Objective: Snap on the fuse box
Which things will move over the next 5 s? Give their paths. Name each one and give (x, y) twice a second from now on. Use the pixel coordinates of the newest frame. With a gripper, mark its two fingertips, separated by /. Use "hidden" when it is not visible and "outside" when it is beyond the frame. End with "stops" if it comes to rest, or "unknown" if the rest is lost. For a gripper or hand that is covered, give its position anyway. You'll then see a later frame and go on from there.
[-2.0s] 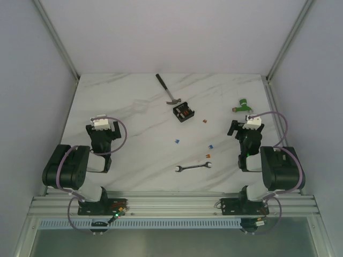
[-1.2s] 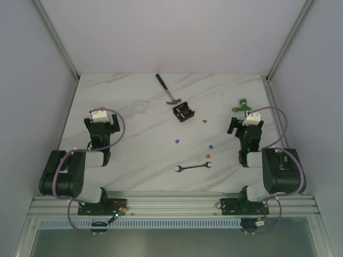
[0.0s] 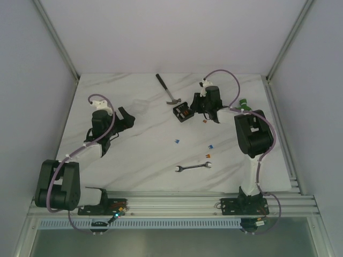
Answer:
black fuse box: (183, 112) (183, 113) (180, 124) (169, 141) (162, 151) stops
left gripper: (121, 108)/(135, 119) (130, 112)/(143, 124) (129, 115)/(143, 128) (127, 119)/(143, 130) (128, 121)/(144, 133) (127, 124)/(143, 136) (129, 126)/(146, 139) (138, 127)/(152, 142) (148, 127)/(160, 144) (156, 123)/(167, 141) (154, 125)/(164, 142)
right gripper: (191, 109)/(198, 112) (191, 113)/(195, 116) (188, 124)/(192, 128) (177, 139)/(180, 143) (169, 147)/(173, 152) (174, 145)/(181, 148) (185, 137)/(196, 139) (194, 127)/(208, 131) (195, 124)/(208, 129) (197, 124)/(210, 129) (197, 125)/(213, 128)

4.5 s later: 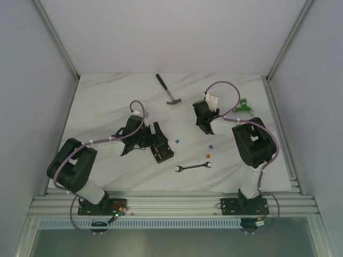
left gripper: (156, 123)/(167, 141) (153, 125)/(164, 142) (151, 127)/(161, 144) (148, 128)/(158, 145) (153, 126)/(163, 143) (152, 125)/(162, 142) (151, 124)/(161, 142) (150, 123)/(162, 140) (150, 120)/(163, 137) (154, 111)/(171, 128) (156, 111)/(174, 128)
right gripper: (197, 124)/(210, 128) (197, 125)/(213, 128) (197, 126)/(216, 127) (197, 126)/(219, 126) (197, 126)/(219, 126) (198, 125)/(214, 126) (199, 124)/(209, 126) (201, 126)/(207, 127) (198, 134)/(201, 135) (183, 133)/(185, 135) (175, 134)/(176, 136)

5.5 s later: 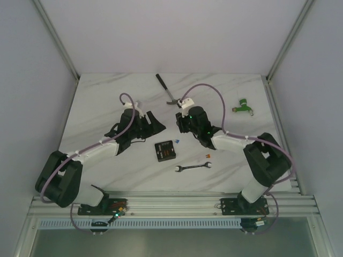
left gripper: (148, 112)/(166, 127) (145, 115)/(161, 131) (143, 118)/(158, 134) (143, 118)/(158, 135) (143, 119)/(158, 135) (148, 120)/(164, 135) (158, 126)/(172, 135) (172, 130)/(178, 133) (177, 131)/(179, 133) (178, 132)/(180, 133) (174, 130)/(176, 132)
right gripper: (178, 126)/(181, 130) (179, 122)/(182, 124) (179, 119)/(182, 120) (179, 118)/(182, 119) (179, 118)/(182, 119) (178, 121)/(182, 123) (177, 124)/(179, 127) (176, 125)/(178, 127) (177, 125)/(178, 128) (177, 126)/(180, 132) (178, 126)/(183, 136)

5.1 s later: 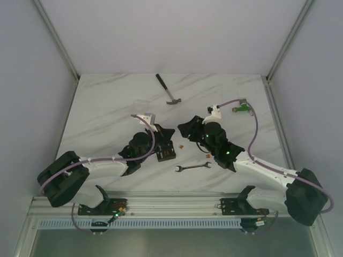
left gripper: (173, 129)/(175, 131) (158, 130)/(162, 132) (149, 128)/(160, 135) (141, 126)/(158, 138) stops
right gripper: (178, 126)/(183, 137) (183, 132)/(185, 140) (180, 135)/(183, 145) (176, 139)/(180, 149) (175, 142)/(182, 155) (175, 144)/(182, 156) (175, 145)/(181, 154) (176, 146)/(180, 154) (177, 148)/(181, 153) stops

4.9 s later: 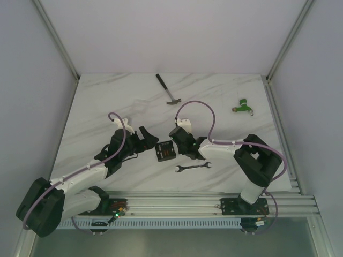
orange blade fuse: hidden hidden hidden (170, 141) hidden hidden (167, 135) (162, 133) (163, 131) stops
left gripper: (141, 127)/(159, 139) (143, 127)/(161, 140) (145, 123)/(166, 137) (152, 126)/(169, 137) (164, 134)/(170, 138) (169, 136)/(170, 137) (166, 132)/(167, 135) (162, 130)/(162, 133) stops
right gripper: (179, 149)/(181, 152) (180, 148)/(182, 150) (174, 141)/(176, 143) (170, 141)/(172, 143) (170, 140)/(171, 143) (169, 138)/(170, 142) (172, 134)/(172, 138) (169, 135)/(176, 132) (166, 132)/(169, 130) (166, 131)/(167, 132) (165, 131)/(166, 134)

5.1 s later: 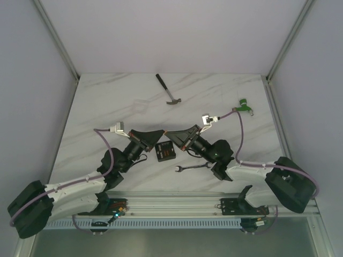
left gripper: (163, 130)/(163, 132) (149, 131)/(159, 137) (138, 133)/(159, 143) (143, 135)/(160, 148) (144, 136)/(160, 150) (144, 137)/(160, 150) (144, 137)/(160, 150) (143, 137)/(159, 150) (143, 138)/(159, 151) stops
right gripper: (165, 132)/(166, 134) (168, 136)/(169, 138) (170, 142)/(172, 144) (167, 147)/(169, 148) (166, 148)/(168, 149) stops

